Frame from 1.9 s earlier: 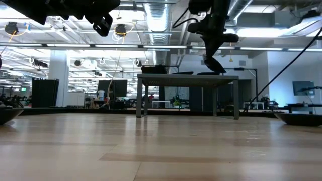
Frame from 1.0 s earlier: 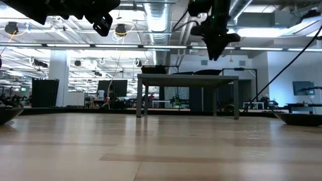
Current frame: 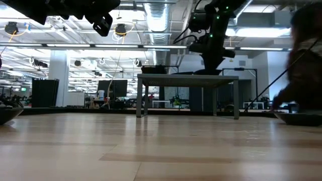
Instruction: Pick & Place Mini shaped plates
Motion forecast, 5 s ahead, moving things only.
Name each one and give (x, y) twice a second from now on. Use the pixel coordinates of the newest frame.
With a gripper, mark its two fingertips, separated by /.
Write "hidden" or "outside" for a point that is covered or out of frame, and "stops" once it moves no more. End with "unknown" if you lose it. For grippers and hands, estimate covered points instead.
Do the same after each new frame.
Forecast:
small black plate: (301, 119) (301, 119) (301, 119) (301, 119) (301, 119) (302, 118) (303, 117) (263, 80) (220, 53) (208, 64) (207, 72)
robot's right gripper: (207, 75)/(209, 75) (204, 78)/(206, 78) (202, 67)/(204, 68) (227, 36)/(228, 37) (296, 71)/(300, 72) (297, 110)/(302, 107) (308, 128)/(310, 124) (272, 81)/(272, 81) (213, 43)/(213, 43) (207, 60)/(207, 60) (208, 60)/(208, 59)

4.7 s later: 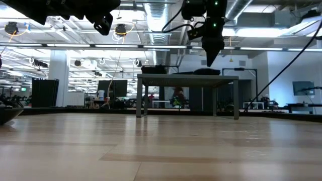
small black plate: (3, 116) (3, 116) (3, 116) (3, 116) (3, 116) (3, 116) (51, 83) (96, 55) (134, 43) (142, 53) (139, 32)
robot's left gripper: (119, 2)/outside (120, 1)/outside (127, 8)/(123, 2) (85, 61)/(82, 53) outside outside outside (95, 43)/(95, 43) (134, 37)/(134, 37) (123, 47)/(122, 47) (114, 23)/(114, 23)
robot's right gripper: (208, 66)/(208, 65) (211, 40)/(211, 39) (225, 41)/(223, 45) (218, 41)/(216, 44) (215, 33)/(213, 35) (215, 33)/(213, 35) (215, 32)/(213, 35) (214, 38)/(212, 40) (206, 39)/(204, 43) (174, 27)/(171, 31) (163, 30)/(158, 35)

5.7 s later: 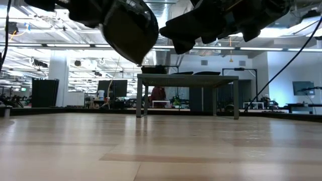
small black plate: (130, 30) (141, 29) (151, 38) (162, 47) (180, 57) (213, 70) (235, 86) (243, 108) (247, 117) (247, 117) (233, 100)
robot's left gripper: (100, 15)/(100, 15) (117, 17)/(116, 16) (125, 19)/(119, 17) (149, 32)/(143, 32) (131, 10)/(126, 9) (121, 41)/(116, 41) (120, 45)/(116, 45) stops
robot's right gripper: (165, 26)/(160, 31) (165, 26)/(160, 30) (165, 25)/(164, 26) (166, 54)/(166, 55) (184, 31)/(184, 31) (207, 36)/(207, 36) (199, 42)/(199, 42) (214, 76)/(214, 76) (239, 111)/(241, 107) (243, 117)/(244, 114) (243, 108)/(243, 108)

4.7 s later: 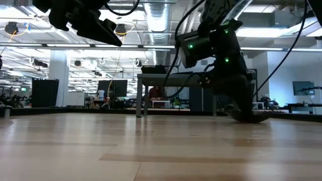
small black plate: (248, 117) (223, 89) (214, 70) (209, 55) (208, 57) (208, 57) (207, 65) (207, 73) stops
robot's left gripper: (121, 45)/(116, 44) (121, 45)/(116, 44) (122, 43)/(118, 42) (122, 43)/(118, 42) (122, 43)/(118, 42) (122, 43)/(118, 42) (120, 47)/(116, 46) (120, 49)/(115, 48) (122, 47)/(117, 46) (128, 37)/(124, 36) (130, 33)/(127, 32)
robot's right gripper: (248, 118)/(248, 117) (221, 83)/(221, 83) (200, 39)/(200, 39) (206, 52)/(206, 52) (205, 53)/(205, 53) (204, 53)/(204, 53) (206, 61)/(206, 61) (205, 62)/(206, 62) (205, 56)/(206, 57) (224, 27)/(224, 30) outside

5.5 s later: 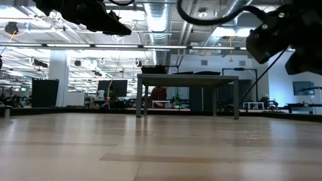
small black plate: hidden hidden hidden hidden (260, 87) (229, 63) (215, 57) (208, 59) (207, 65) (207, 71) (206, 73)
robot's right gripper: outside outside outside outside (320, 82)/(319, 82) (210, 59)/(210, 59) (195, 45)/(195, 45) (200, 55)/(200, 55) (196, 59)/(196, 59) (198, 66)/(199, 66) (198, 63)/(201, 62)

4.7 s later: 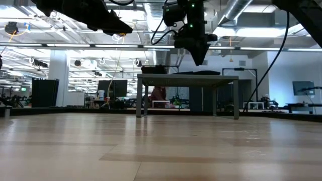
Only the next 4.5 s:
robot's left gripper: (132, 31)/(129, 29) (130, 23)/(127, 21) outside outside (77, 5)/outside (82, 21)/(78, 16) stops
robot's right gripper: (199, 66)/(201, 65) (199, 49)/(201, 49) (208, 19)/(208, 20) (225, 25)/(223, 27) (244, 33)/(242, 35) (251, 41)/(249, 43) (251, 44)/(248, 46) stops

